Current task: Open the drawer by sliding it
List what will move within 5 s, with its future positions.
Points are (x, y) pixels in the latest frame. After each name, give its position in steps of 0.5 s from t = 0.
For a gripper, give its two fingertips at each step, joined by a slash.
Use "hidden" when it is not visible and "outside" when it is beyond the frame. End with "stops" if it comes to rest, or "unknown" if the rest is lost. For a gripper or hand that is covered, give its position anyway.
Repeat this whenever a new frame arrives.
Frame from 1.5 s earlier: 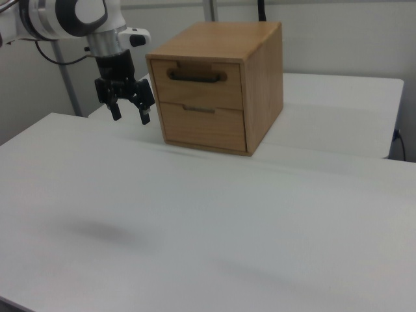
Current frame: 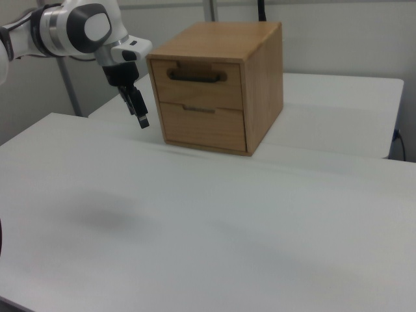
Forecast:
wooden drawer with black handle: (198, 84) (198, 84) (198, 84) (198, 84) (198, 84) (198, 84) (196, 85) (194, 87) (189, 93) (183, 99) (180, 103)
black two-finger gripper: (133, 114)/(145, 126) (153, 94)/(158, 114) (174, 75)/(172, 101) (187, 68)/(183, 92) (194, 70)/(192, 84) (197, 74)/(195, 85) (195, 77)/(194, 86) (192, 79)/(191, 86) (180, 79)/(177, 92) (168, 79)/(163, 98) (151, 76)/(145, 99)

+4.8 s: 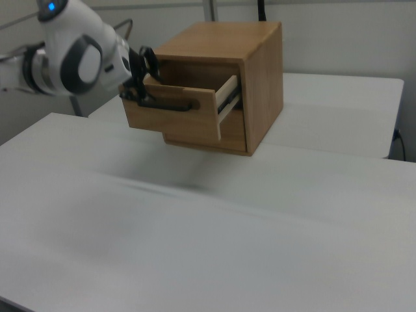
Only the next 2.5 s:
black two-finger gripper: (161, 79)/(154, 101) (135, 71)/(129, 95) (111, 77)/(114, 97) (90, 111)/(119, 114) (96, 119)/(128, 121) (107, 123)/(137, 126)

